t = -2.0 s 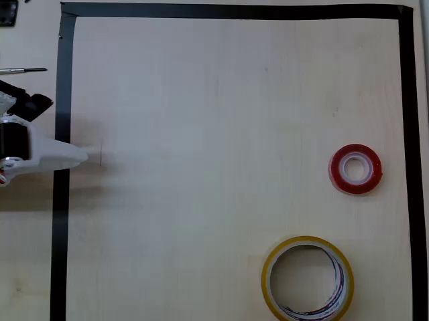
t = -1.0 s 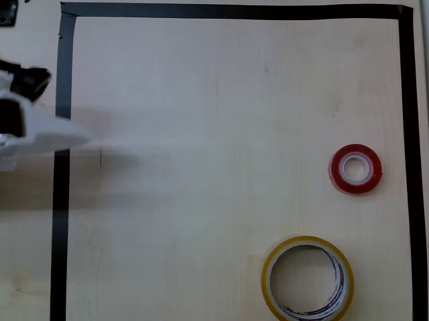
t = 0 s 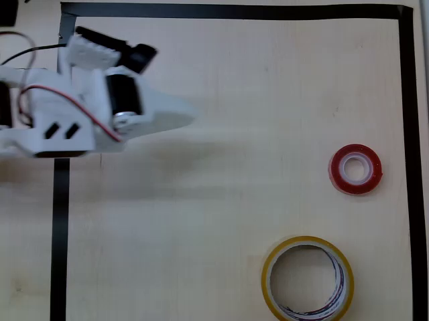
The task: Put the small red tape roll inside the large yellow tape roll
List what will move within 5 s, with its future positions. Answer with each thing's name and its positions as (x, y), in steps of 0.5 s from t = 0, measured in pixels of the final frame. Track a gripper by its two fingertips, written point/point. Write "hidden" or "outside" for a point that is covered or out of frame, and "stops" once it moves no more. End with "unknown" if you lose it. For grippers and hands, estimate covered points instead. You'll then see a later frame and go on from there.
small red tape roll: (355, 169) (355, 169) (355, 169) (355, 169) (355, 169) (355, 169) (355, 169) (355, 169) (355, 169) (346, 169) (330, 169)
gripper: (197, 117)/(197, 117) (268, 117)/(268, 117) (305, 135)/(305, 135) (318, 137)/(318, 137) (337, 127)/(337, 127) (354, 151)/(354, 151) (353, 150)/(353, 150) (361, 149)/(361, 149) (350, 160)/(350, 160) (339, 163)/(339, 163) (320, 169)/(320, 169)

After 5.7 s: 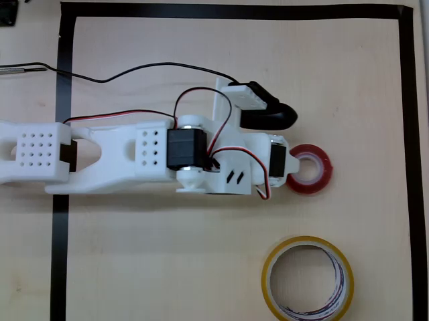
small red tape roll: (307, 169) (286, 169) (265, 168) (265, 168) (265, 168) (264, 167) (261, 166) (262, 174) (283, 220) (304, 266) (306, 278)
gripper: (292, 169)/(292, 169) (265, 169)/(265, 169) (256, 155)/(263, 154) (243, 142)/(261, 140) (239, 159)/(266, 158) (238, 162)/(263, 162) (237, 167)/(245, 167) (244, 165)/(252, 165) (282, 201)/(291, 202) (300, 259)/(308, 260) (288, 273)/(295, 275)

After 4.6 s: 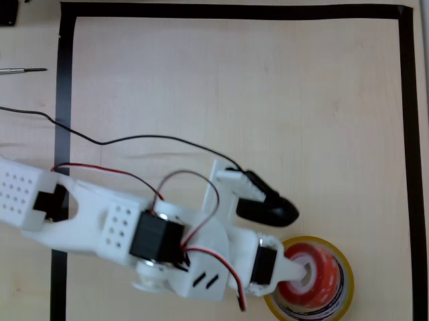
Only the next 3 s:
gripper: (295, 267)/(303, 269) (288, 273)/(295, 275) (287, 276)/(298, 280) (283, 275)/(299, 280) (257, 248)/(257, 248) (177, 189)/(177, 189) (33, 156)/(33, 156)

